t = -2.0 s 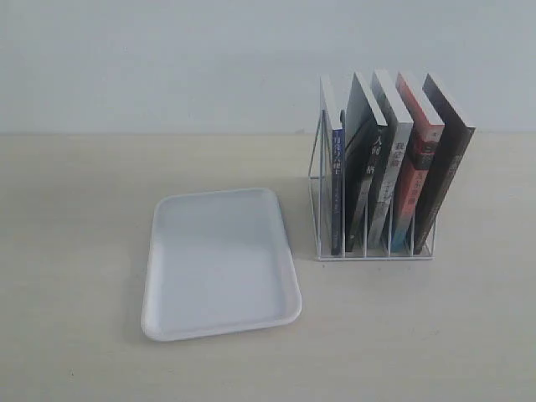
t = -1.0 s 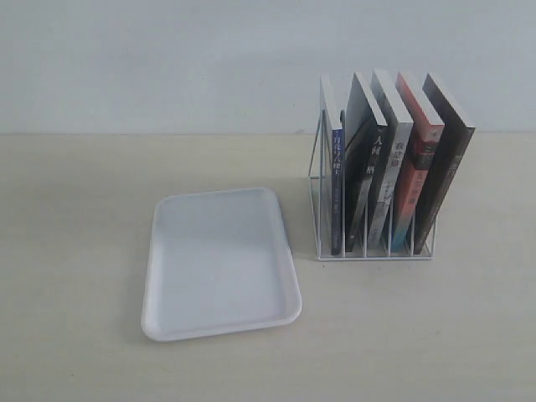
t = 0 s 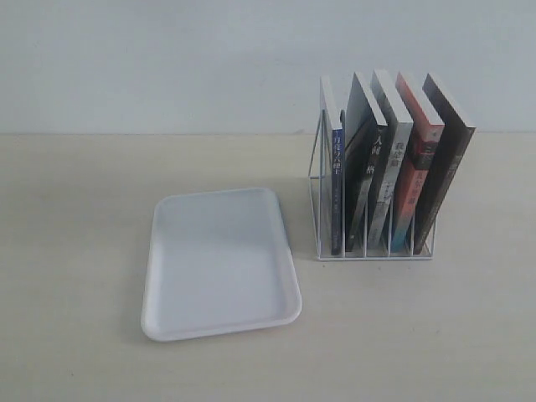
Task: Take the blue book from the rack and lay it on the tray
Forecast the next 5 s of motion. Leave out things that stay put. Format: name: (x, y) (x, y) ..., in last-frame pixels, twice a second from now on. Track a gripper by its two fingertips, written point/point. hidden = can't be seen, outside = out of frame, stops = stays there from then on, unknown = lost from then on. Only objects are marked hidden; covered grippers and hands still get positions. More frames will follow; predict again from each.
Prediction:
red and teal book: (413, 162) (413, 162) (413, 162) (413, 162) (413, 162) (413, 162) (413, 162) (413, 162) (413, 162) (413, 162) (417, 134)
robot's right gripper: outside (499, 83)/(501, 83) (441, 106)/(478, 105) (442, 97)/(479, 96) (441, 103)/(477, 101) (406, 104)/(439, 105) (402, 115)/(436, 113) (412, 114)/(436, 112) (409, 114)/(439, 112) (409, 133)/(431, 131) (415, 125)/(431, 124)

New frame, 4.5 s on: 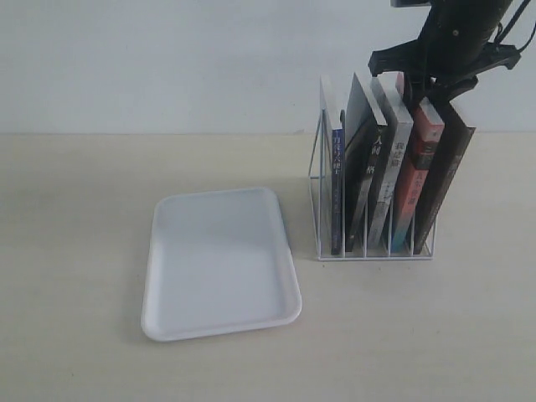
red and teal book: (413, 162) (417, 134) (421, 107) (423, 92) (420, 127) (418, 155) (417, 158) (416, 164) stops
robot's right gripper: (409, 133)/(431, 131) (415, 125)/(431, 124) (428, 49)/(445, 48) (429, 51)/(446, 50) (427, 95)/(444, 94) (418, 122)/(434, 121) (415, 129)/(432, 127) (406, 107)/(439, 105) (379, 59)/(411, 62) (354, 82)/(386, 81) (354, 100)/(385, 98)

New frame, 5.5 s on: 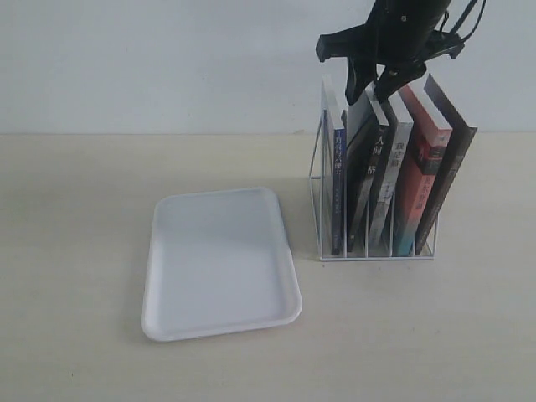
blue book with crescent moon: (332, 163) (332, 163) (332, 163) (332, 163) (332, 163) (332, 163) (332, 163) (332, 163) (332, 163) (335, 157) (343, 124)
black book with white lettering: (361, 160) (361, 160) (363, 159) (364, 139) (365, 120) (363, 125) (358, 151) stops
robot's right gripper: (351, 121)/(381, 119) (351, 126)/(381, 124) (361, 132)/(370, 132) (371, 73)/(380, 73) (371, 72)/(380, 72) (365, 103)/(374, 103) (348, 96)/(380, 97) (315, 96)/(349, 91) (322, 140)/(355, 134) (333, 150)/(342, 148) (335, 149)/(344, 147)

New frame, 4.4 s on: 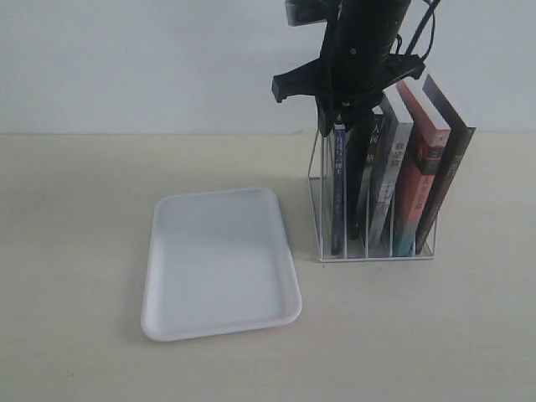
blue book with crescent moon: (333, 163) (341, 131) (349, 98) (317, 75) (260, 58) (236, 102) (221, 160) (205, 219) (208, 220) stops
robot's right gripper: (328, 151)/(346, 147) (333, 150)/(343, 148) (354, 89)/(365, 87) (381, 21)/(394, 19) outside (224, 187)/(225, 172) (211, 232)/(208, 219) (237, 231)/(235, 219) (235, 241)/(234, 230) (238, 241)/(237, 230) (240, 236)/(239, 223)

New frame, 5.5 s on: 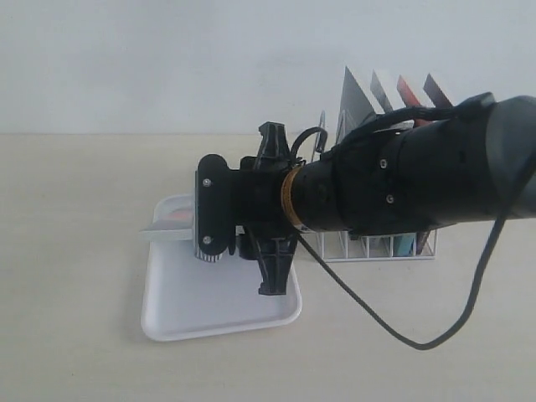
blue book with crescent moon: (209, 223) (219, 243) (224, 255) stops
robot's right gripper: (239, 257)/(241, 206) (243, 225)/(260, 176) (253, 215)/(273, 175) (266, 187)/(267, 186) (300, 96)/(301, 94) (329, 98)/(330, 97) outside outside outside outside outside

